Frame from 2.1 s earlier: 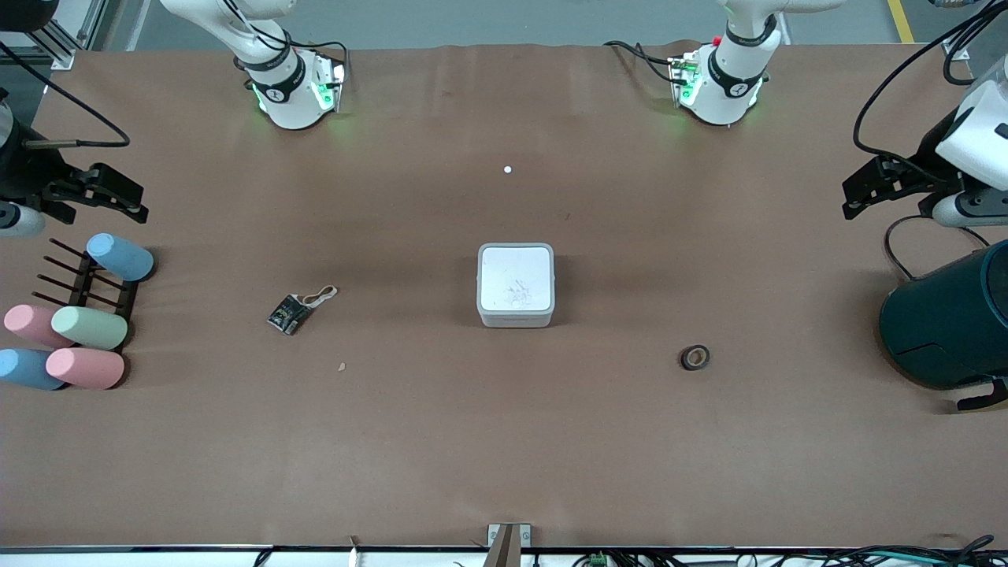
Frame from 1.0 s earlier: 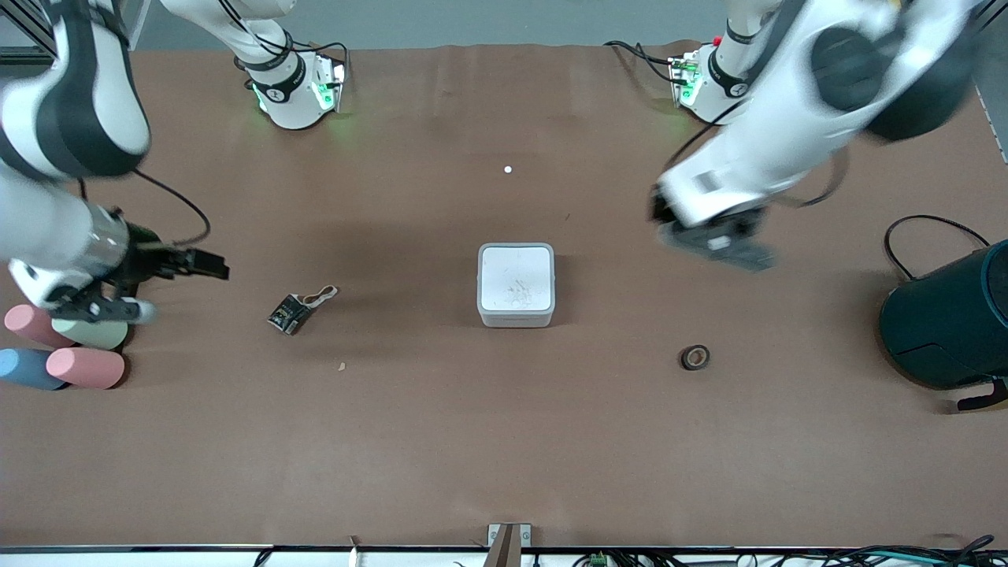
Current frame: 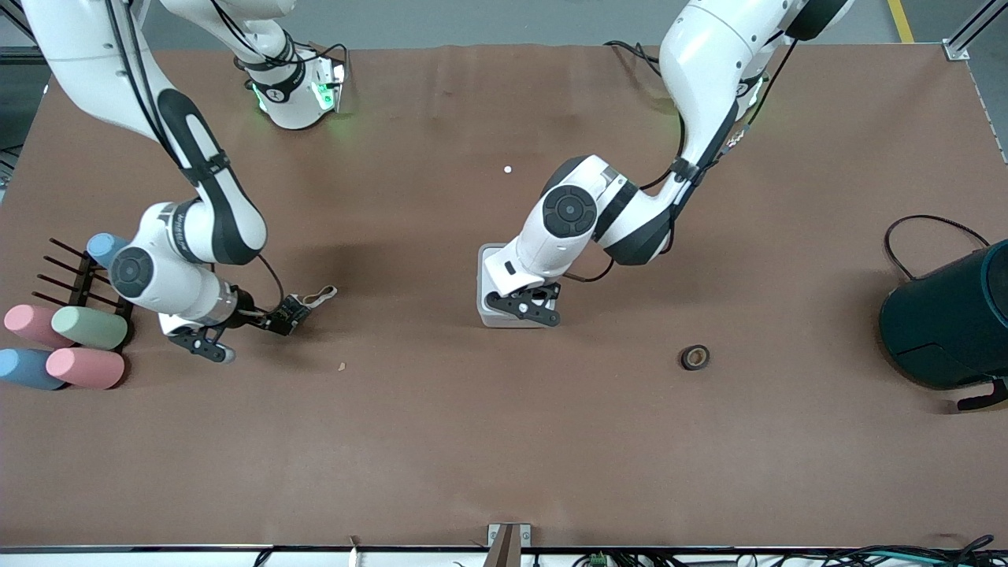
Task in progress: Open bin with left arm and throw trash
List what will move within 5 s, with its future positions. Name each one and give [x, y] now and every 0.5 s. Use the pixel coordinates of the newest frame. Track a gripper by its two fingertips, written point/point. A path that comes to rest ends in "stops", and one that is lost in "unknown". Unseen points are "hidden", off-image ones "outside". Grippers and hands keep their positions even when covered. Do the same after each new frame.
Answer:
small black packet: [288, 315] [288, 315] [288, 317] [309, 315] [372, 295] [449, 279] [491, 278] [504, 278] stops
robot's left gripper: [515, 296]/[515, 296] [563, 303]/[563, 304] [705, 349]/[722, 356] [681, 347]/[721, 366] [674, 343]/[711, 360] [688, 351]/[707, 360] [687, 358]/[708, 367] [649, 337]/[668, 343] [591, 314]/[610, 318] [562, 293]/[582, 296] [544, 281]/[564, 283]
robot's right gripper: [254, 315]/[288, 329] [268, 314]/[298, 327] [285, 314]/[298, 321] [272, 329]/[284, 336] [338, 314]/[352, 323] [448, 279]/[463, 283] [470, 296]/[483, 298] [494, 279]/[508, 281] [490, 276]/[518, 279] [482, 276]/[525, 281] [391, 284]/[435, 292]

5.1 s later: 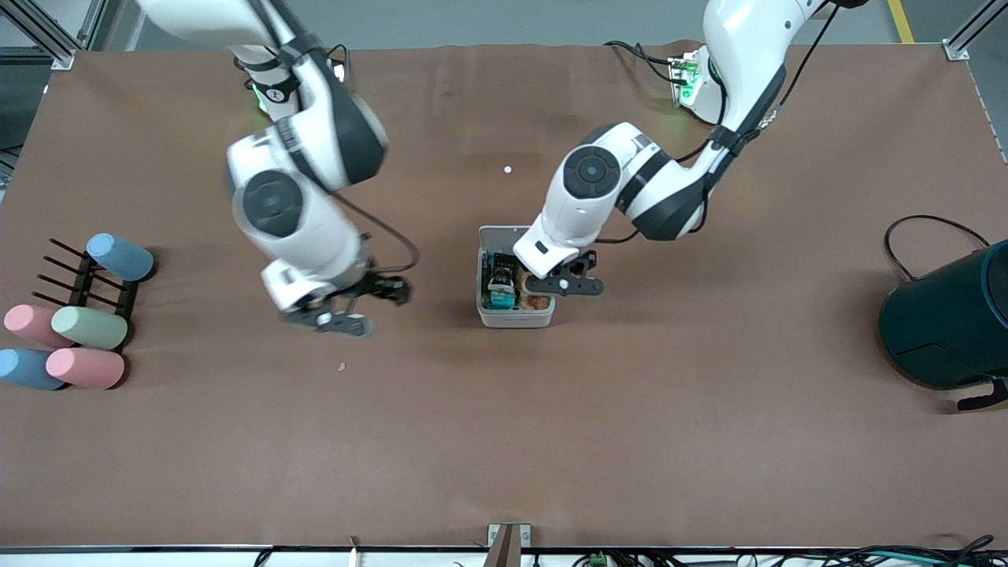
pale looped band: hidden hidden [321, 294] [321, 294] [321, 294] [322, 298] [333, 308] [376, 288] hidden hidden hidden
robot's left gripper: [537, 274]/[556, 275] [537, 261]/[554, 261] [524, 256]/[562, 255] [551, 274]/[599, 269] [673, 326]/[726, 316] [807, 275]/[872, 271] [864, 214]/[937, 215] [882, 221]/[955, 220] stops
robot's right gripper: [351, 294]/[394, 301] [251, 311]/[293, 311] [279, 292]/[317, 298] [302, 272]/[328, 298] [307, 274]/[321, 305] [315, 285]/[318, 298] [327, 312]/[328, 316] [365, 296]/[368, 299] [456, 272]/[461, 274] [477, 272]/[482, 273] [496, 265]/[501, 265]

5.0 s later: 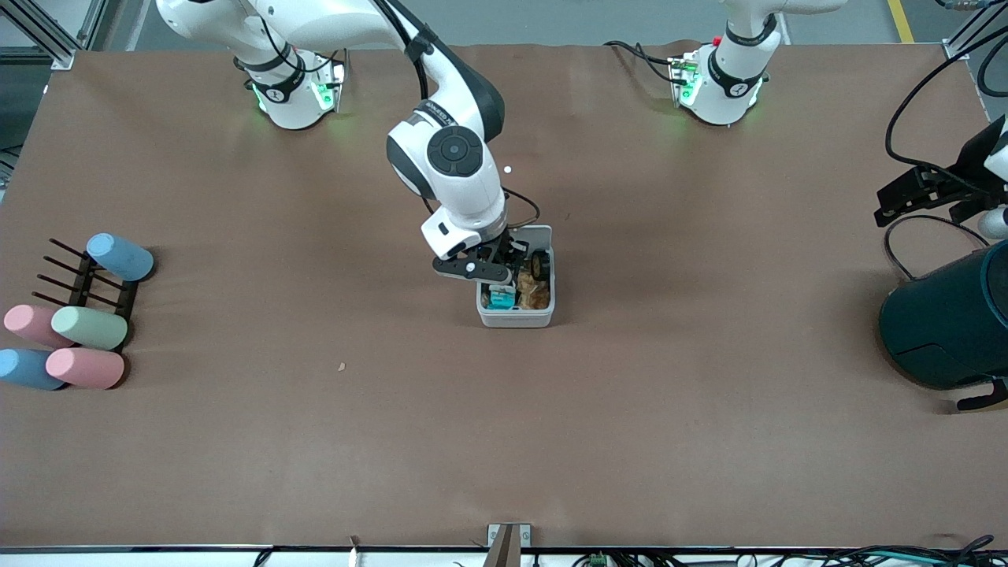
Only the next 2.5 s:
robot's right gripper: [497, 264]/[502, 265] [507, 265]/[513, 266] [496, 271]/[515, 273] [485, 270]/[508, 274] [338, 268]/[363, 277] [162, 237]/[212, 245]

